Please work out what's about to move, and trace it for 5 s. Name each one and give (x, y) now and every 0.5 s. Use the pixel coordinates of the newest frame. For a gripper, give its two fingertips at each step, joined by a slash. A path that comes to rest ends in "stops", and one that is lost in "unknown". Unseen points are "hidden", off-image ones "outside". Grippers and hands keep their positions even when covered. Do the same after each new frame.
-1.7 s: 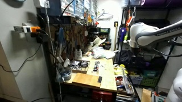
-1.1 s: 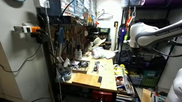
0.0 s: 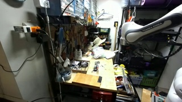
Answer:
clear plastic bag of dark cables: (96, 67) (96, 67) (96, 67) (96, 67) (96, 67) (96, 67) (96, 67) (96, 67) (96, 64) (96, 61) (96, 59)
gripper: (127, 58)/(122, 62) (117, 58)/(111, 60) (110, 60)/(103, 61) (109, 60)/(102, 61) (104, 63)/(98, 63) (101, 64)/(95, 63) (99, 64)/(95, 64) (97, 64)/(97, 64) (96, 63)/(96, 63) (96, 60)/(96, 60) (95, 59)/(95, 59)

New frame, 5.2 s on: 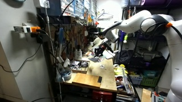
clear plastic bag of dark cables: (95, 59) (92, 62) (91, 64) (90, 66) (90, 70) (90, 74) (90, 76) (90, 77) stops
gripper: (95, 59)/(95, 59) (91, 61)/(91, 61) (91, 61)/(91, 61) (89, 65)/(89, 65) (88, 70)/(88, 70) (88, 72)/(88, 72) (89, 76)/(89, 76) (89, 75)/(88, 75) (93, 66)/(90, 65) (101, 60)/(96, 59) (106, 57)/(100, 58)

